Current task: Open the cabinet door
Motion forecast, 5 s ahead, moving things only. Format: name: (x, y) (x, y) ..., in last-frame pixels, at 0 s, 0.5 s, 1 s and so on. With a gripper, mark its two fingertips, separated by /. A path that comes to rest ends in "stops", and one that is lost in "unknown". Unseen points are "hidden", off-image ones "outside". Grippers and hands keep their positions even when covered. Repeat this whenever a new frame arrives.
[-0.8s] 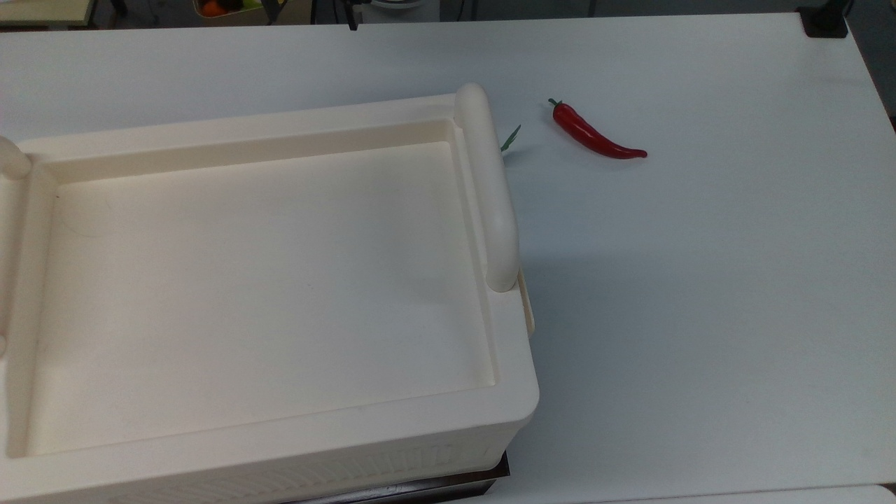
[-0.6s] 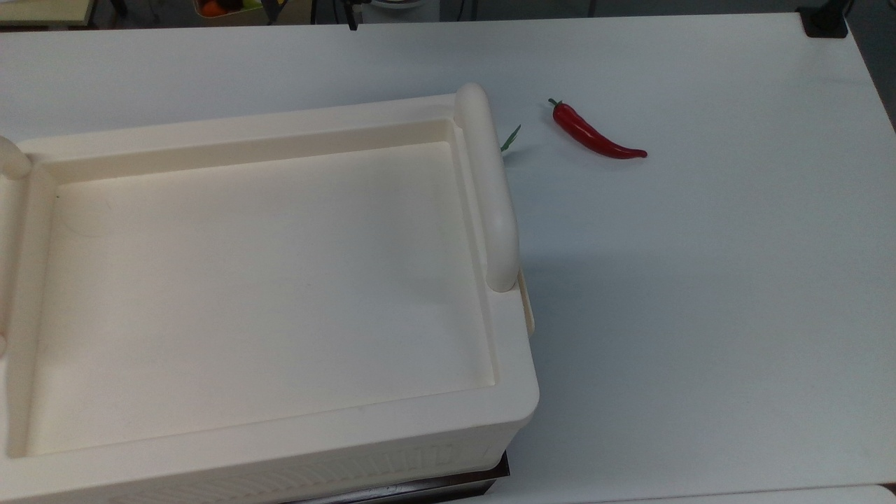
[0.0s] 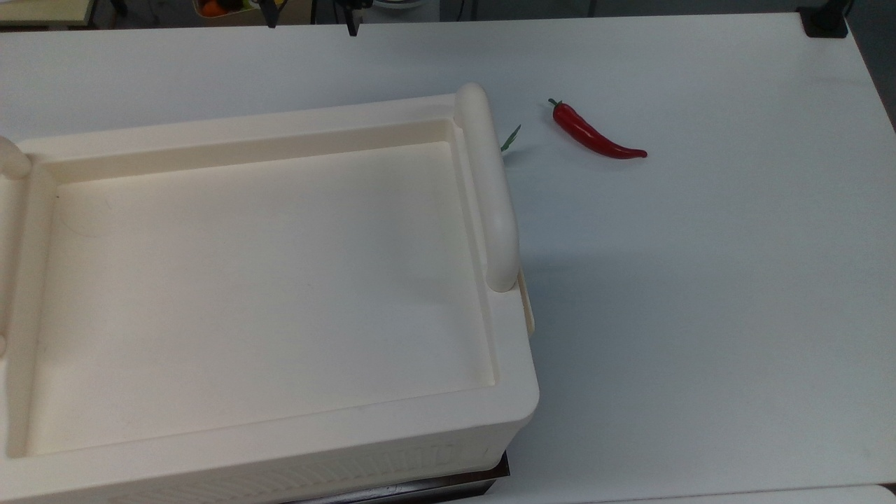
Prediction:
cream cabinet door: hidden hidden hidden hidden hidden hidden hidden hidden (274, 172) (256, 148) (233, 123)
gripper: (283, 27)/(356, 31) (277, 62)/(356, 60) (327, 119)/(410, 107) (387, 164)/(458, 152) (404, 181)/(445, 175) (407, 184)/(420, 182) (407, 184)/(420, 182) (404, 174)/(417, 172) (388, 133)/(401, 131) (300, 89)/(358, 77) outside

